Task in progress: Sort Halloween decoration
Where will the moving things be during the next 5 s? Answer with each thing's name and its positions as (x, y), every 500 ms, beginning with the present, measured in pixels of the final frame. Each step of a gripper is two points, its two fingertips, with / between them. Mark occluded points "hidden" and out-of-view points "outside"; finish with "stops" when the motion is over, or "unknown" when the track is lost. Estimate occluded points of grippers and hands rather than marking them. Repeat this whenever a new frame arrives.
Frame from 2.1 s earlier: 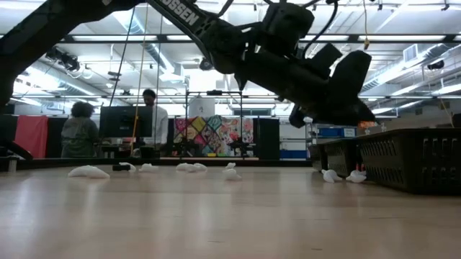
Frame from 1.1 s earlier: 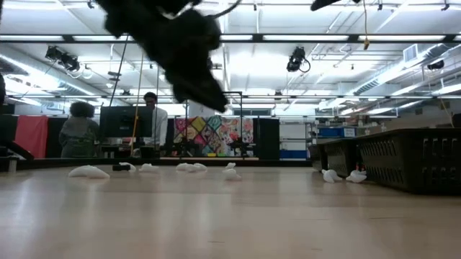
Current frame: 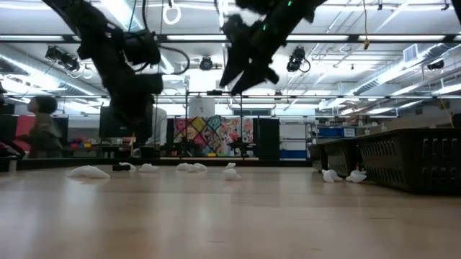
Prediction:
small black decoration: (121, 168) (121, 168) (121, 167) (130, 161) (160, 139) hidden hidden hidden hidden hidden hidden
robot's left gripper: (146, 140)/(148, 137) (126, 162)/(124, 161) (120, 172)/(118, 173) (133, 161)/(133, 161) (175, 135)/(175, 134) (262, 99)/(262, 98) (397, 93)/(398, 92) (412, 119)/(434, 99) (355, 74)/(367, 61) (224, 80)/(225, 74) (165, 101)/(164, 99)
robot's right gripper: (221, 85)/(231, 93) (218, 105)/(228, 111) (210, 97)/(220, 105) (215, 93)/(224, 100) (238, 79)/(247, 88) (285, 60)/(297, 71) (348, 35)/(359, 45) (350, 22)/(356, 34) (335, 18)/(340, 30) (286, 42)/(288, 54) (232, 105)/(236, 114)

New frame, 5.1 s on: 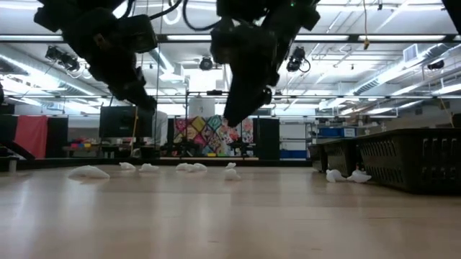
white ghost decoration: (231, 175) (231, 175) (231, 175) hidden hidden (184, 174) (166, 175) (166, 175) (166, 175) hidden hidden
robot's left gripper: (152, 109)/(151, 107) (142, 110)/(141, 109) (137, 109)/(135, 108) (123, 114)/(122, 113) (122, 116)/(120, 114) (121, 116)/(119, 115) (125, 136)/(121, 130) (169, 154)/(164, 151) (190, 179)/(185, 178) (182, 189)/(174, 192) (175, 196)/(163, 201)
robot's right gripper: (226, 116)/(230, 124) (219, 147)/(223, 149) (216, 162)/(219, 160) (233, 182)/(233, 179) (230, 184)/(230, 182) (228, 184)/(228, 183) (223, 176)/(225, 178) (221, 88)/(220, 97) (221, 56)/(221, 67) stops

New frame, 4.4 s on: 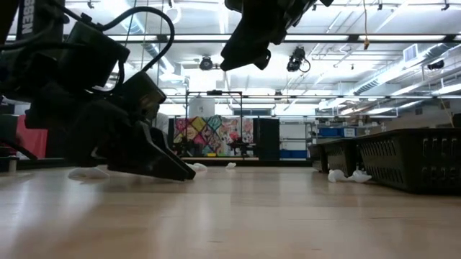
robot's left gripper: (184, 188)/(176, 191) (177, 194)/(163, 199) (169, 200)/(166, 201) (180, 191)/(178, 191) (244, 166)/(244, 166) (299, 131)/(301, 131) (334, 118)/(336, 117) (352, 139)/(355, 138) (350, 133)/(359, 130) (312, 111)/(317, 110) (294, 102)/(297, 101)
robot's right gripper: (223, 56)/(223, 67) (225, 56)/(224, 67) (225, 56)/(224, 67) (228, 52)/(227, 64) (256, 20)/(257, 30) (288, 2)/(289, 12) outside/(309, 6) outside/(314, 1) outside outside outside

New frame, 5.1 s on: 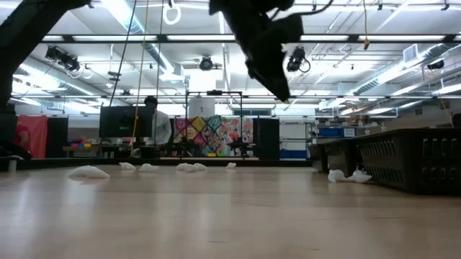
white ghost decoration: (200, 168) (200, 168) (200, 168) (200, 168) (200, 168) (200, 168) (200, 168) (243, 166) (291, 167) (313, 168) (313, 168)
robot's left gripper: (285, 98)/(287, 97) (196, 85)/(195, 82) (139, 75)/(136, 70) (126, 42)/(124, 36) (123, 37)/(121, 30) (122, 38)/(121, 31) (117, 44)/(116, 37) stops
robot's right gripper: outside outside (201, 20)/(207, 30) (162, 42)/(170, 52) (141, 81)/(150, 87) (124, 136)/(137, 141) (128, 148)/(143, 152) (136, 163)/(147, 163) (136, 173)/(145, 173) (139, 174)/(143, 174) (139, 166)/(142, 167)

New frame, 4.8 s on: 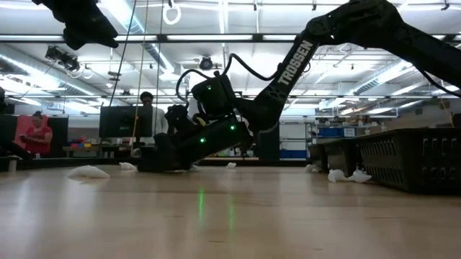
robot's left gripper: (117, 45)/(117, 37) (117, 44)/(117, 37) (117, 45)/(117, 37) (117, 45)/(117, 37) (117, 44)/(117, 37) (118, 46)/(118, 39) (127, 65)/(128, 60) (163, 93)/(163, 89) (143, 135)/(145, 132) (156, 117)/(158, 112) (158, 114)/(160, 109)
robot's right gripper: (138, 170)/(142, 170) (140, 165)/(143, 165) (158, 130)/(161, 131) (223, 114)/(224, 117) (307, 122)/(307, 123) (339, 148)/(340, 148) (326, 133)/(328, 134) (236, 83)/(241, 89) (202, 76)/(208, 81) (205, 106)/(211, 111) (181, 146)/(186, 147)

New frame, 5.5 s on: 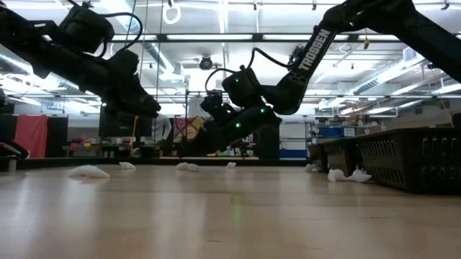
robot's left gripper: (158, 114)/(160, 109) (159, 112)/(162, 107) (159, 112)/(162, 107) (159, 112)/(162, 107) (159, 112)/(162, 107) (159, 112)/(162, 106) (159, 112)/(162, 106) (159, 112)/(162, 106) (160, 111)/(163, 105) (160, 111)/(163, 105) (164, 103)/(165, 97)
robot's right gripper: (178, 153)/(182, 153) (171, 160)/(176, 159) (171, 160)/(175, 159) (180, 146)/(183, 148) (182, 157)/(185, 158) (186, 172)/(188, 171) (188, 173)/(189, 173) (191, 166)/(192, 167) (207, 148)/(208, 150) (245, 130)/(246, 131) (314, 124)/(315, 125)

